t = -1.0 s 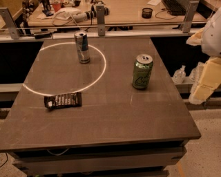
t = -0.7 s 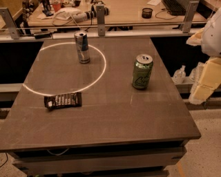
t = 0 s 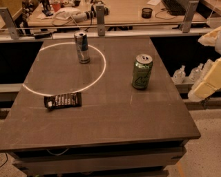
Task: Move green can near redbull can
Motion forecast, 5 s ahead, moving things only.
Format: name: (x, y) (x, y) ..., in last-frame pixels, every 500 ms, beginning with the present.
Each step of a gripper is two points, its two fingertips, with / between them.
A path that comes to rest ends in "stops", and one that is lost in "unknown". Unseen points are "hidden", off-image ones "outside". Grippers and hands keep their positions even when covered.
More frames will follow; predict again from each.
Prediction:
robot gripper: (192, 97)/(200, 40) (182, 95)/(198, 43) (156, 83)/(174, 45) (153, 81)/(169, 50) (155, 81)/(170, 51) (158, 83)/(173, 51) (158, 87)/(171, 52) (155, 90)/(167, 52) (153, 90)/(166, 53) (147, 90)/(162, 55) (141, 89)/(157, 57)

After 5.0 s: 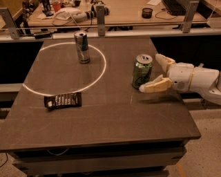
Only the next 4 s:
green soda can: (142, 72) (142, 71) (142, 67) (142, 64) (138, 57) (132, 52) (122, 50) (111, 49) (104, 49)
robot gripper: (141, 89)/(157, 57) (135, 82)/(149, 57) (133, 72)/(145, 59) (133, 69)/(145, 56) (130, 62)/(141, 49) (124, 56)/(135, 44) (114, 54)/(124, 43) (104, 52)/(113, 41) (97, 53)/(106, 42)

